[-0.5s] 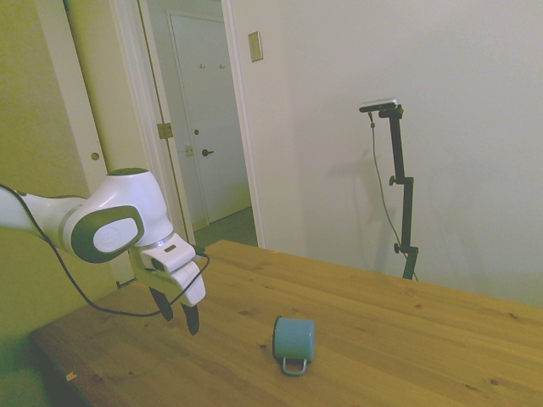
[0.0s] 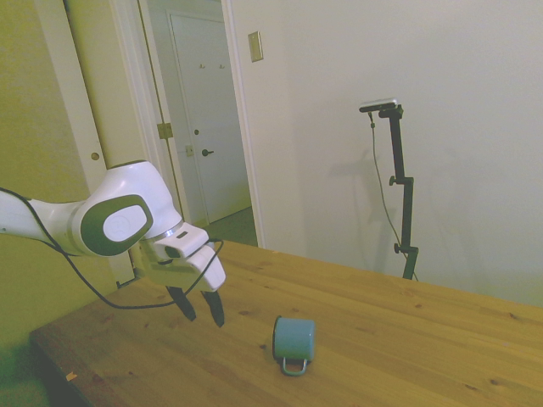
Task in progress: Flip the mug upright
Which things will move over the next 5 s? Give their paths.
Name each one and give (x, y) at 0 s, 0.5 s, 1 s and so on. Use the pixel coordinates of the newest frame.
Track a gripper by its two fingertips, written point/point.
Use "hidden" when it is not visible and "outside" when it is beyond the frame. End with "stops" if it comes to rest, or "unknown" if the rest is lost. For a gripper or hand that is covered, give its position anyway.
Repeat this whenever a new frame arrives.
teal enamel mug: (294, 343) (294, 343) (294, 343) (294, 343) (294, 343) (294, 343) (294, 342) (294, 339) (278, 331) (258, 322) (238, 313)
gripper: (217, 323)/(192, 317) (259, 315)/(234, 317) (270, 309)/(250, 323) (287, 310)/(272, 328) (295, 309)/(283, 328) (296, 311)/(285, 329) (297, 322)/(290, 333) (296, 325)/(293, 331) (288, 309)/(288, 309) (272, 314)/(272, 314) (248, 310)/(248, 310)

